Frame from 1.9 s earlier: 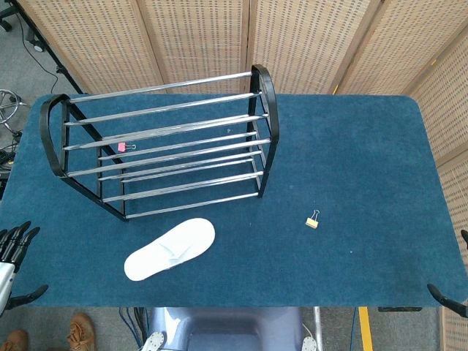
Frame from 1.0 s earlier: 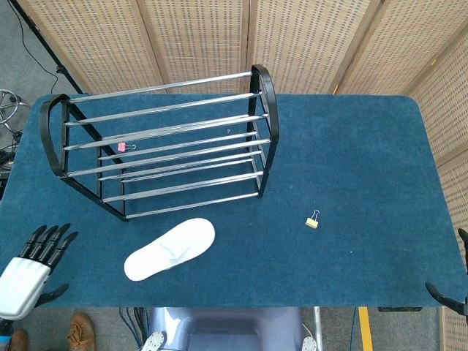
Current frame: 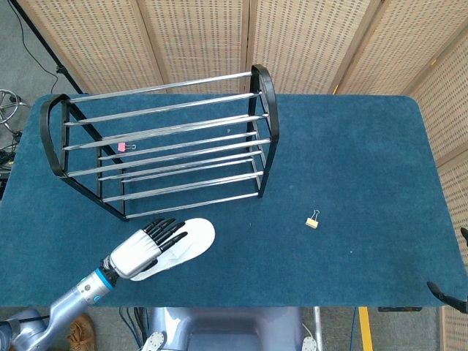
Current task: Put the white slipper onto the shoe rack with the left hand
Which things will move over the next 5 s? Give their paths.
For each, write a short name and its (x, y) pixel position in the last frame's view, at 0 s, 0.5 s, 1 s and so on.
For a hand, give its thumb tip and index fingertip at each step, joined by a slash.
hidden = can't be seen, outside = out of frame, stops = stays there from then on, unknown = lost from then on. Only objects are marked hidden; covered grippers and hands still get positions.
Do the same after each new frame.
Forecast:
white slipper: (170, 249) (170, 249) (170, 249) (173, 247) (179, 235) (175, 223) (173, 210) (169, 200) (161, 195) (154, 192) (149, 189)
left robot hand: (157, 261)/(187, 233) (176, 253)/(200, 233) (183, 250)/(197, 238) (184, 248)/(198, 238) (183, 236)/(196, 224) (176, 222)/(187, 209) (174, 208)/(184, 194) (168, 194)/(175, 180) (159, 186)/(164, 173) (152, 183)/(154, 167) (147, 181)/(148, 165)

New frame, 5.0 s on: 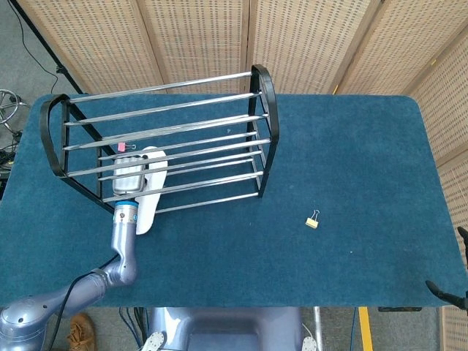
left robot hand: (147, 181)/(148, 165) (146, 183)/(146, 166) (148, 185)/(148, 166) (149, 187)/(150, 165) (150, 188)/(151, 165) (150, 190)/(153, 166) (150, 190)/(153, 166) (150, 191)/(154, 166) (152, 192)/(156, 168) (155, 195)/(161, 172) (161, 199)/(168, 176)

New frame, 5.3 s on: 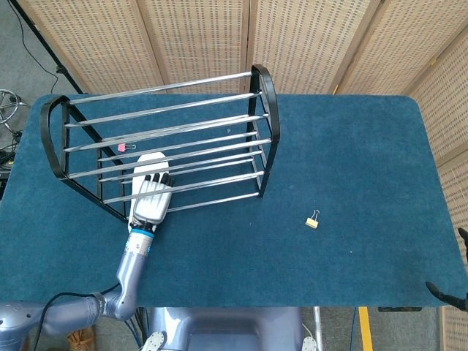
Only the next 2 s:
left robot hand: (166, 201)/(173, 179) (186, 218)/(200, 196) (209, 247)/(226, 233) (173, 273)/(188, 261) (99, 287)/(110, 245)

